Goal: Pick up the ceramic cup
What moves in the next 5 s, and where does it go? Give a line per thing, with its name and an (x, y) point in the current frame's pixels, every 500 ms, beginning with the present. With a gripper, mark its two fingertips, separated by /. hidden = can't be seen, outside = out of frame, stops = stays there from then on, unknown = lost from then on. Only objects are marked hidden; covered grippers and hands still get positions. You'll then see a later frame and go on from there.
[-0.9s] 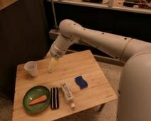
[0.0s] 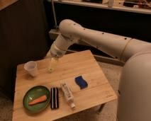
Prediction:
robot's right gripper: (49, 72)/(47, 57) (49, 72)/(47, 57) (49, 72)/(47, 57) (51, 70)/(46, 53) (52, 67)/(45, 50) (52, 64)/(41, 49) (46, 62)/(30, 53) (45, 62)/(28, 55) (43, 61)/(24, 58) (44, 64)/(27, 62) (41, 68)/(25, 66)

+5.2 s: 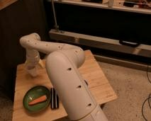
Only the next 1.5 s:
translucent white cup: (31, 68) (31, 69) (34, 67) (37, 63)
robot's right gripper: (41, 69)/(25, 68) (41, 73)/(30, 72) (36, 75)/(34, 74) (41, 68)/(40, 68)

